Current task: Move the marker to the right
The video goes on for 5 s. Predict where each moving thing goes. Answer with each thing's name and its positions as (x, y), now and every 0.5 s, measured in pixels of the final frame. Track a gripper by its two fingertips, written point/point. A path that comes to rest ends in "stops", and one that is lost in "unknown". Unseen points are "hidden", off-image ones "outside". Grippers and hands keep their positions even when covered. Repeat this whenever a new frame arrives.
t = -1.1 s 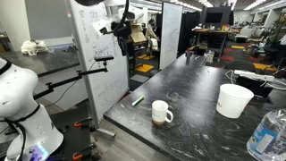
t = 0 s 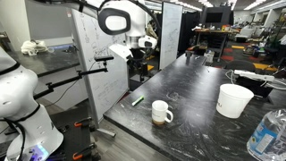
green and white marker: (138, 101) (138, 101) (138, 101) (138, 101) (138, 101) (138, 101) (139, 99) (142, 99) (147, 99) (153, 99) (156, 100)
gripper: (142, 81)/(133, 74) (143, 90)/(133, 84) (137, 95)/(127, 90) (137, 102)/(126, 98) (137, 106)/(128, 102) (139, 103)/(132, 100) (137, 103)/(135, 102) (142, 100)/(140, 99) (151, 100)/(149, 99) (155, 101)/(153, 100) (157, 99)/(150, 96)

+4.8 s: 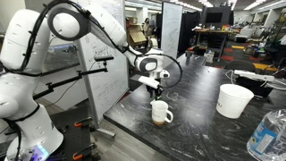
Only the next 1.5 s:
gripper: (156, 99)/(152, 97) (153, 95)/(144, 90) (145, 85)/(135, 81) (144, 81)/(134, 76)

